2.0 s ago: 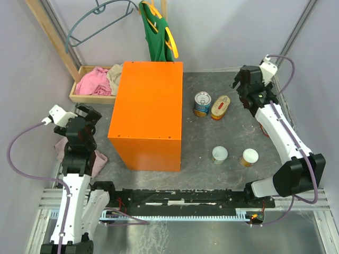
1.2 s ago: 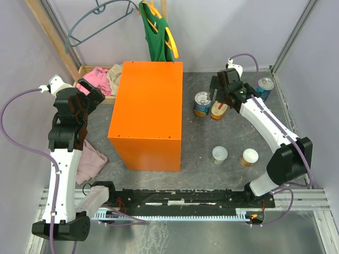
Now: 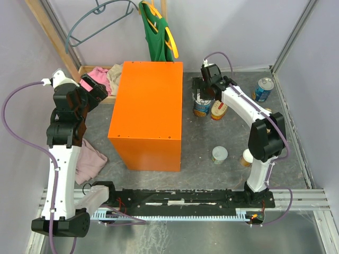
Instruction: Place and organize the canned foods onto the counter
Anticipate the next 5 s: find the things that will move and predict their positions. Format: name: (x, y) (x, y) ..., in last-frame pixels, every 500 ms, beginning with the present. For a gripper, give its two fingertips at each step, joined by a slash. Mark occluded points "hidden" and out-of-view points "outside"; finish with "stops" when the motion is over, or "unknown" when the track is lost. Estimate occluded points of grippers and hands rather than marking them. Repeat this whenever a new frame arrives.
blue Progresso soup can: (202, 104) (202, 104) (202, 104) (202, 104) (202, 104) (202, 105) (205, 105) (209, 98) (213, 82) (212, 70) (184, 77)
robot's left gripper: (87, 99)/(102, 87) (87, 99)/(102, 86) (87, 98)/(102, 86) (87, 98)/(102, 86) (87, 98)/(102, 86) (87, 99)/(102, 87) (87, 99)/(102, 86) (87, 98)/(102, 85) (88, 98)/(102, 84) (88, 98)/(102, 84) (92, 91)/(105, 79)
robot's right gripper: (195, 98)/(212, 97) (196, 100)/(213, 98) (196, 100)/(212, 99) (196, 101)/(212, 99) (195, 101)/(211, 99) (195, 102)/(211, 100) (198, 103)/(214, 101) (202, 95)/(220, 93) (207, 72)/(227, 71) (206, 59)/(228, 57) (174, 68)/(194, 61)

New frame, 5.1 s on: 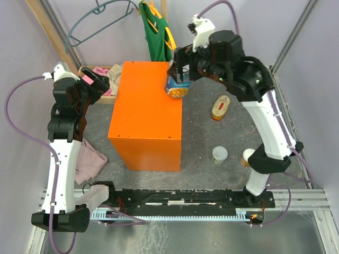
blue Progresso soup can: (179, 78) (160, 85) (152, 87) stops
robot's left gripper: (93, 91)/(106, 79) (97, 84)/(111, 74) (97, 83)/(111, 76) (97, 80)/(112, 75) (98, 77)/(113, 76) (102, 80)/(115, 82) (112, 92)/(119, 96) (112, 80)/(120, 83) (112, 21)/(121, 21) (167, 65)/(177, 71) (179, 103)/(183, 106)
robot's right gripper: (169, 71)/(189, 62) (149, 79)/(168, 67) (138, 83)/(156, 69) (137, 84)/(156, 69) (133, 78)/(153, 63) (138, 60)/(160, 46) (162, 49)/(185, 42) (189, 48)/(209, 47) (193, 52)/(212, 53) (197, 52)/(216, 53) (199, 54)/(217, 55)

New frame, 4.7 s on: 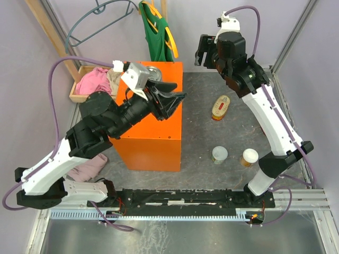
blue Progresso soup can: (150, 86) (150, 86) (150, 86) (147, 81) (141, 74) (136, 69) (134, 65) stops
robot's left gripper: (176, 85)/(185, 92) (174, 107)/(177, 109) (162, 95)/(164, 97) (165, 90)/(168, 92) (157, 81)/(160, 82) (153, 73)/(156, 74) (150, 70)/(153, 71) (155, 69)/(157, 69) (152, 55)/(159, 57) (115, 51)/(133, 52) (115, 63)/(135, 62)
robot's right gripper: (197, 54)/(216, 54) (199, 55)/(218, 56) (198, 55)/(216, 56) (197, 56)/(215, 57) (196, 56)/(214, 57) (196, 56)/(214, 57) (198, 55)/(216, 56) (203, 55)/(223, 57) (218, 63)/(238, 66) (241, 77)/(260, 85) (244, 83)/(260, 93)

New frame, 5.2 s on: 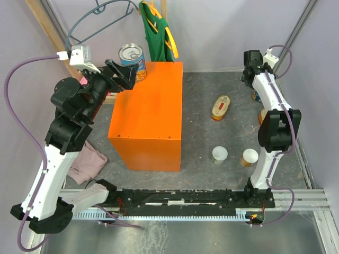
blue Progresso soup can: (263, 90) (263, 90) (263, 90) (263, 90) (263, 90) (263, 90) (263, 90) (263, 90) (263, 90) (261, 90) (250, 91)
robot's left gripper: (116, 66)/(136, 64) (116, 64)/(136, 62) (116, 64)/(136, 62) (118, 63)/(138, 61) (119, 61)/(138, 59) (119, 60)/(138, 58) (122, 60)/(142, 58) (124, 59)/(143, 57) (124, 59)/(143, 57) (121, 59)/(140, 57) (117, 62)/(137, 60)
robot's right gripper: (249, 82)/(264, 91) (257, 75)/(271, 85) (258, 78)/(272, 87) (260, 79)/(273, 89) (261, 80)/(274, 89) (260, 82)/(273, 91) (260, 81)/(273, 91) (260, 84)/(272, 93) (259, 85)/(271, 93) (257, 84)/(270, 93) (245, 86)/(258, 94)

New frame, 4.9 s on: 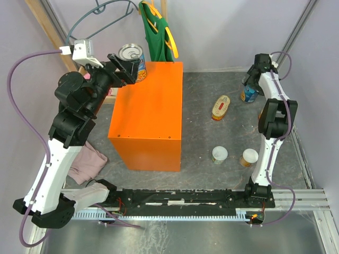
blue Progresso soup can: (251, 92) (242, 84) (233, 77) (221, 69) (210, 66) (192, 70) (173, 82) (171, 80) (169, 79) (168, 79) (166, 77)
robot's left gripper: (118, 62)/(137, 59) (115, 65)/(135, 63) (116, 67)/(135, 65) (116, 69)/(136, 67) (118, 69)/(137, 68) (119, 71)/(138, 69) (120, 72)/(139, 71) (122, 75)/(140, 74) (123, 76)/(141, 75) stops
robot's right gripper: (247, 85)/(260, 93) (237, 79)/(252, 87) (228, 69)/(246, 75) (215, 61)/(235, 65) (205, 60)/(226, 61) (184, 68)/(206, 64) (166, 81)/(187, 72) (162, 80)/(182, 70) (157, 77)/(177, 67) (154, 77)/(174, 66) (150, 74)/(170, 63)

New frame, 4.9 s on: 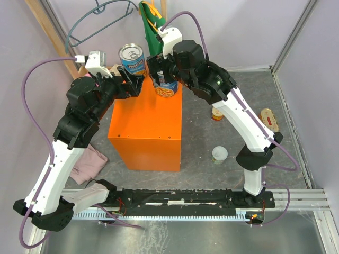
blue Progresso soup can: (166, 77) (165, 77) (165, 77) (165, 77) (164, 77) (163, 72) (162, 67) (161, 64) stops
robot's left gripper: (123, 78)/(142, 76) (123, 78)/(142, 76) (123, 78)/(141, 77) (124, 80)/(141, 79) (124, 82)/(139, 80) (125, 83)/(140, 82) (126, 84)/(141, 82) (126, 84)/(141, 83) (126, 84)/(141, 83) (125, 84)/(140, 83) (122, 84)/(138, 83)
robot's right gripper: (150, 74)/(170, 63) (151, 68)/(172, 57) (160, 62)/(181, 51) (175, 71)/(175, 71) (168, 83)/(168, 83) (165, 80)/(165, 80) (165, 77)/(165, 77) (165, 75)/(165, 75) (166, 78)/(168, 78) (192, 91)/(211, 87) (213, 100)/(232, 104)

